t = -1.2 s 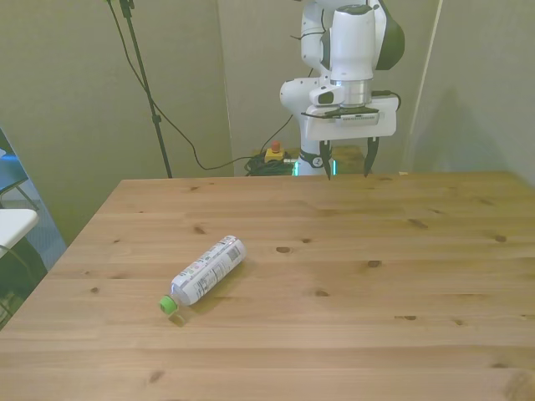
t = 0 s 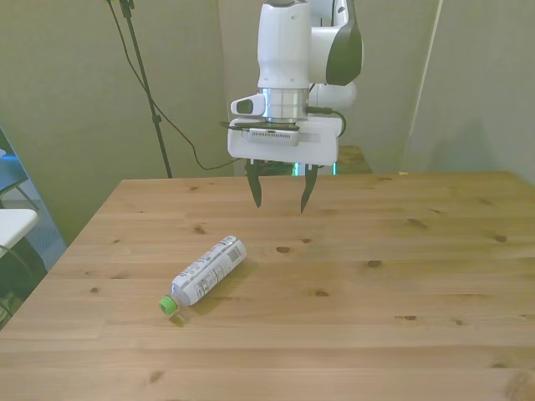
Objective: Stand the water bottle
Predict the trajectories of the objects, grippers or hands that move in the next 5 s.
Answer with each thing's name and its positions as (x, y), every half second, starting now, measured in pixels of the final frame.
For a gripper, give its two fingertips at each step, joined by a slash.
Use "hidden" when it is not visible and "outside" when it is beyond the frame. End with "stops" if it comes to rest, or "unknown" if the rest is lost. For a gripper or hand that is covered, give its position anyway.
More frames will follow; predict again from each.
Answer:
white water bottle with green cap: (206, 273) (206, 273) (206, 273) (206, 273) (206, 273) (206, 273) (208, 274) (208, 278) (212, 278) (245, 260) (266, 244)
gripper: (259, 204)/(298, 210) (199, 230)/(237, 243) (171, 248)/(206, 264) (151, 275)/(184, 295) (154, 292)/(186, 313) (159, 297)/(191, 318) (164, 301)/(187, 316) (172, 302)/(190, 315) (165, 298)/(176, 305) (194, 261)/(208, 268) (241, 232)/(253, 237)

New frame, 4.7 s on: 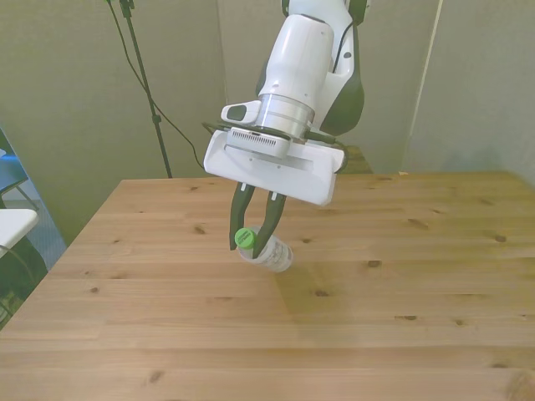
white water bottle with green cap: (264, 250) (267, 241) (279, 258) (291, 275) (293, 294) (287, 298) (283, 293) stops
gripper: (238, 247)/(252, 252) (243, 225)/(255, 230) (259, 232)/(273, 237) (276, 244)/(291, 250) (289, 252)/(305, 259) (273, 258)/(287, 264) (272, 258)/(285, 265) (261, 261)/(291, 277) (257, 240)/(303, 261) (264, 181)/(311, 196) (275, 167)/(320, 180)

